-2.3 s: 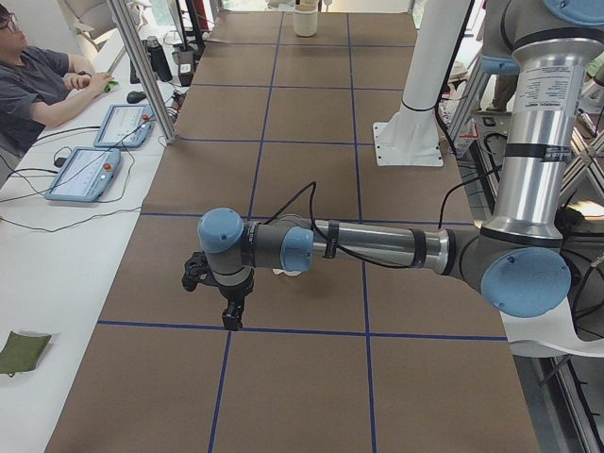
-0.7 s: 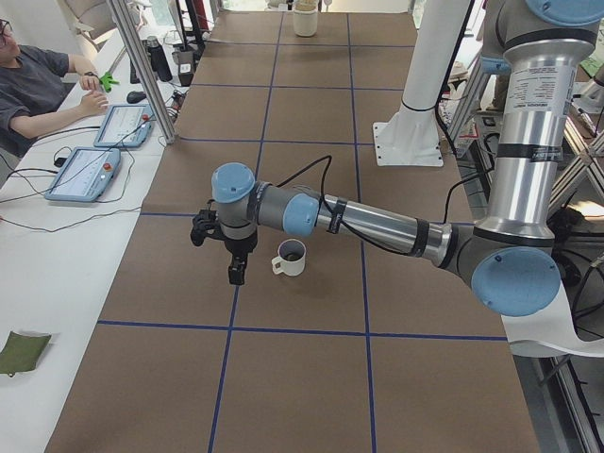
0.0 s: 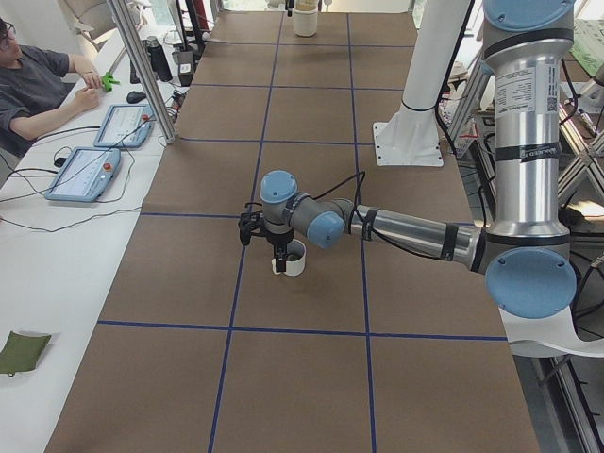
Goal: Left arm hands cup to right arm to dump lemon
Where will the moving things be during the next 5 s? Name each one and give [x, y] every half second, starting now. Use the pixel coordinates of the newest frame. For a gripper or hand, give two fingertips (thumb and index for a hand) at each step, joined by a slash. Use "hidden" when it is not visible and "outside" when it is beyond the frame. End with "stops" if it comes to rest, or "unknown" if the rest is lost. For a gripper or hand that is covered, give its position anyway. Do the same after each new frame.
white mug: [291, 259] [291, 259] [291, 259] [291, 259] [280, 247] [255, 219] [233, 191] [223, 164] [228, 143] [232, 123] [237, 104]
robot's left gripper: [280, 270]/[280, 244] [286, 272]/[286, 247] [290, 275]/[291, 252] [291, 273]/[292, 264] [291, 261]/[291, 260] [264, 230]/[264, 229] [233, 191]/[232, 190] [228, 164]/[227, 164] [230, 149]/[229, 148] [229, 123]/[229, 122] [242, 108]/[242, 108]
robot's right gripper: [289, 13]/[287, 7] [288, 14]/[285, 8] [288, 14]/[285, 8] [287, 14]/[284, 8] [287, 13]/[283, 8] [280, 16]/[276, 11] [268, 30]/[262, 23] [257, 57]/[247, 46] [261, 81]/[249, 66] [270, 94]/[259, 77] [275, 98]/[264, 81]

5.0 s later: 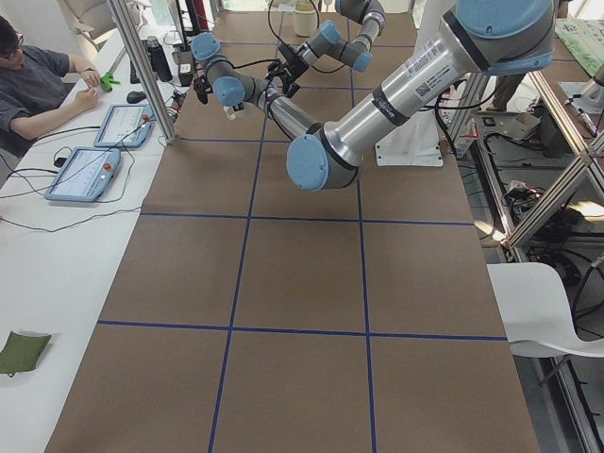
white mug: [236, 105] [244, 100] [249, 98] [253, 96] [257, 95] [260, 94] [263, 93] [266, 91] hidden hidden hidden
human hand on the left: [92, 90]/[98, 93] [92, 90]/[98, 93] [92, 90]/[98, 94] [92, 90]/[97, 95] [92, 91]/[98, 96] [92, 93]/[98, 99] [92, 95]/[99, 102] [93, 96]/[100, 102] [86, 91]/[93, 97] [78, 86]/[84, 92] [73, 83]/[79, 89]
human hand on the right: [94, 78]/[97, 87] [94, 78]/[97, 87] [95, 78]/[98, 87] [96, 78]/[99, 87] [96, 77]/[98, 85] [95, 73]/[97, 82] [94, 69]/[95, 79] [64, 36]/[58, 39] [64, 53]/[60, 60] [70, 80]/[69, 91] [74, 97]/[74, 111]
robot's left gripper: [242, 109]/[241, 108] [249, 105]/[249, 104] [255, 101]/[254, 100] [258, 100]/[258, 99] [262, 98]/[262, 98] [266, 97]/[265, 96] [268, 97]/[268, 96] [270, 95]/[270, 94] [272, 95]/[272, 94] [275, 94]/[275, 92] [274, 101]/[271, 82]

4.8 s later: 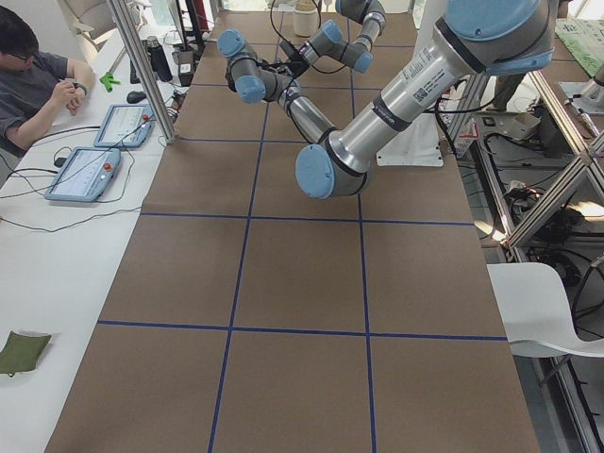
white mug: hidden hidden hidden [274, 41] [285, 19] [296, 4] [304, 4] [306, 3] hidden hidden hidden
human hand on the left: [73, 82]/[78, 89] [74, 84]/[80, 90] [76, 86]/[82, 91] [77, 88]/[84, 92] [83, 97]/[90, 102] [87, 103]/[95, 109] [88, 104]/[95, 109] [87, 101]/[95, 105] [88, 96]/[97, 98] [86, 94]/[94, 98] [83, 94]/[90, 100]
human hand on the right: [74, 97]/[75, 111] [74, 97]/[74, 111] [75, 97]/[73, 111] [75, 97]/[73, 111] [84, 97]/[85, 108] [90, 97]/[93, 105] stops
robot's left gripper: [276, 99]/[274, 85] [262, 102]/[258, 79] [241, 119]/[236, 97] [217, 150]/[217, 129] [210, 197]/[218, 178] [218, 207]/[227, 187] [218, 204]/[228, 185] [218, 203]/[228, 183] [218, 201]/[228, 182] stops
robot's right gripper: [273, 96]/[263, 82] [271, 93]/[262, 78] [269, 77]/[265, 66] [276, 51]/[273, 43] [291, 24]/[286, 19] [297, 3]/outside outside outside/[307, 2] outside outside outside

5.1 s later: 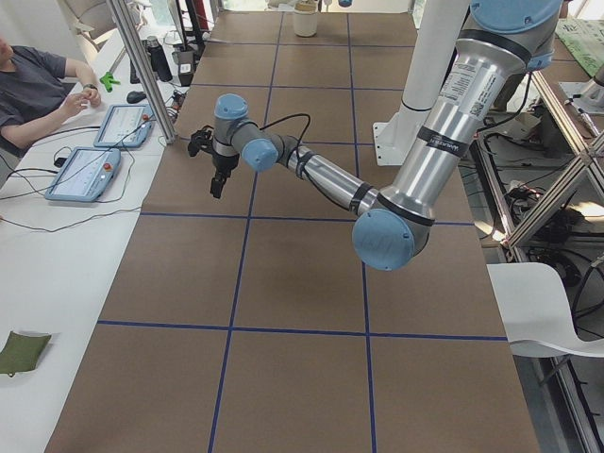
human hand on the left: [82, 94]/[89, 100] [83, 96]/[90, 101] [84, 97]/[91, 102] [86, 100]/[93, 105] [88, 102]/[96, 108] [91, 105]/[99, 111] [89, 105]/[97, 111] [88, 106]/[95, 111] [86, 106]/[93, 111] [84, 104]/[90, 108] [82, 102]/[88, 106]
robot's left gripper: [217, 197]/[227, 178] [215, 195]/[224, 176] [211, 189]/[221, 170] [210, 184]/[220, 166] [210, 179]/[220, 161] [210, 177]/[220, 160] [211, 177]/[221, 160] [211, 177]/[221, 159] [212, 177]/[222, 160] [214, 182]/[223, 164] [216, 188]/[225, 170]

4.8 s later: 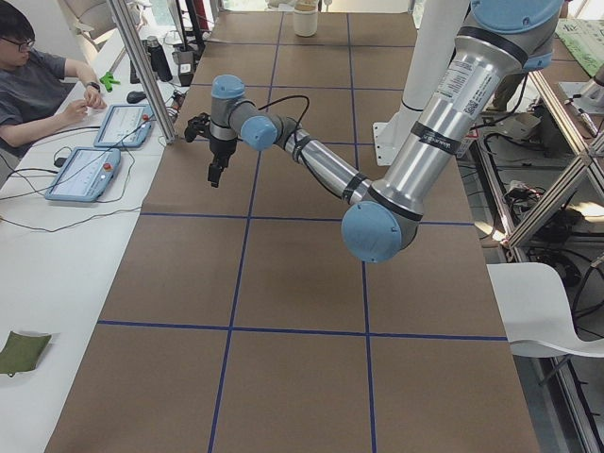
white mug: hidden hidden hidden [226, 51] hidden hidden hidden hidden hidden [264, 91] [264, 91]
human hand on the left: [82, 102]/[88, 106] [81, 103]/[88, 108] [81, 102]/[89, 107] [81, 101]/[89, 106] [79, 98]/[86, 102] [78, 96]/[84, 99] [77, 93]/[83, 96] [75, 91]/[81, 94] [71, 89]/[77, 92] stops
human hand on the right: [91, 100]/[99, 108] [89, 100]/[98, 108] [88, 100]/[97, 109] [88, 99]/[96, 109] [85, 97]/[94, 106] [83, 94]/[91, 103] [81, 92]/[89, 101] [77, 89]/[85, 98] [73, 85]/[80, 94] [69, 82]/[75, 90] [69, 80]/[74, 88]
robot's left gripper: [215, 186]/[225, 168] [219, 190]/[228, 172] [225, 186]/[232, 166] [234, 160]/[234, 138] [242, 132]/[237, 109] [249, 112]/[241, 90] [256, 109]/[249, 87] [266, 106]/[260, 86] [269, 104]/[264, 84] [270, 103]/[266, 85] [274, 103]/[270, 88]
robot's right gripper: outside outside [237, 26]/[231, 13] [230, 62]/[223, 47] [238, 86]/[232, 69] [255, 98]/[249, 80] [265, 100]/[259, 82] stops

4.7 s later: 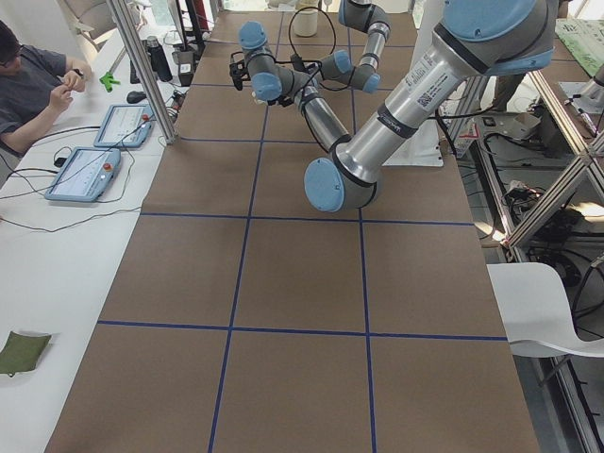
white mug: [264, 91] [264, 91] [264, 91] [264, 91] [263, 91] [262, 91] [261, 91] [243, 92] [228, 118] [214, 148] [203, 180]
human hand on the left: [66, 87]/[73, 90] [68, 87]/[74, 89] [69, 87]/[75, 89] [71, 87]/[76, 89] [70, 87]/[76, 89] [70, 87]/[76, 90] [70, 88]/[76, 91] [70, 88]/[75, 91] [77, 96]/[84, 100] [85, 107]/[93, 112] [92, 116]/[102, 123]
human hand on the right: [68, 80]/[74, 89] [69, 80]/[74, 88] [70, 80]/[75, 87] [72, 79]/[75, 87] [71, 79]/[75, 87] [70, 79]/[74, 87] [69, 79]/[73, 87] [69, 79]/[73, 87] [74, 84]/[79, 91] [81, 89]/[87, 97] [87, 94]/[93, 102]
robot's left gripper: [272, 103]/[268, 86] [274, 103]/[271, 90] [274, 102]/[272, 95] [274, 101]/[272, 95] [274, 99]/[273, 97] [275, 99]/[275, 98] [271, 97]/[271, 96] [254, 97]/[254, 96] [231, 112]/[231, 111] [214, 147]/[214, 146] [202, 184]/[202, 183]
robot's right gripper: [268, 101]/[262, 83] [268, 101]/[262, 83] [268, 101]/[263, 83] [268, 101]/[263, 83] [268, 101]/[263, 84] [270, 102]/[263, 82] [270, 102]/[263, 82] [271, 103]/[264, 83] [268, 98]/[261, 79] [245, 82]/[240, 68] [236, 56]/[232, 45]

